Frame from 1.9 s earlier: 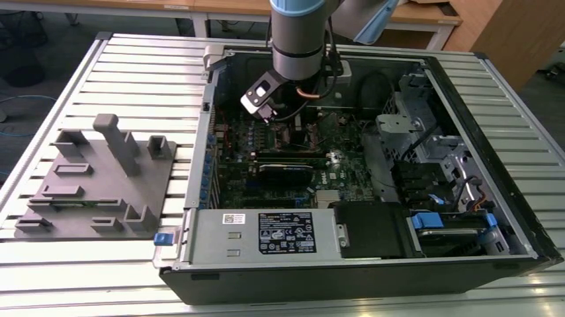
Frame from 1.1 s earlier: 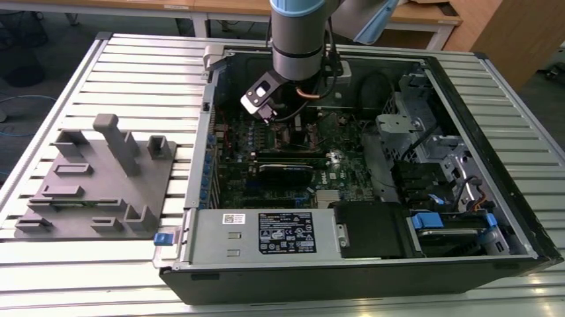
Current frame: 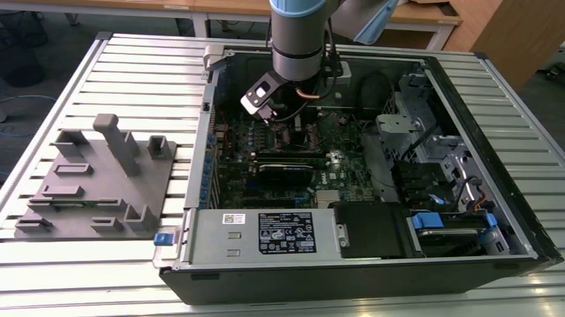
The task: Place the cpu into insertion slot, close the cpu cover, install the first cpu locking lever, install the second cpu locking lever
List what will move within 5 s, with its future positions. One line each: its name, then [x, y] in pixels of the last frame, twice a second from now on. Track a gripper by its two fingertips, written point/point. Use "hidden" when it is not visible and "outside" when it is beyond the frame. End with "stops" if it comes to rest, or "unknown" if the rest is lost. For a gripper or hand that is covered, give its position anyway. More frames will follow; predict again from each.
gripper: [295, 152]/[293, 136] [295, 152]/[293, 136] [295, 152]/[293, 136] [295, 153]/[293, 134] [295, 151]/[293, 133] [296, 149]/[294, 131] [296, 149]/[294, 131] [295, 146]/[294, 134] [295, 143]/[294, 137] stops

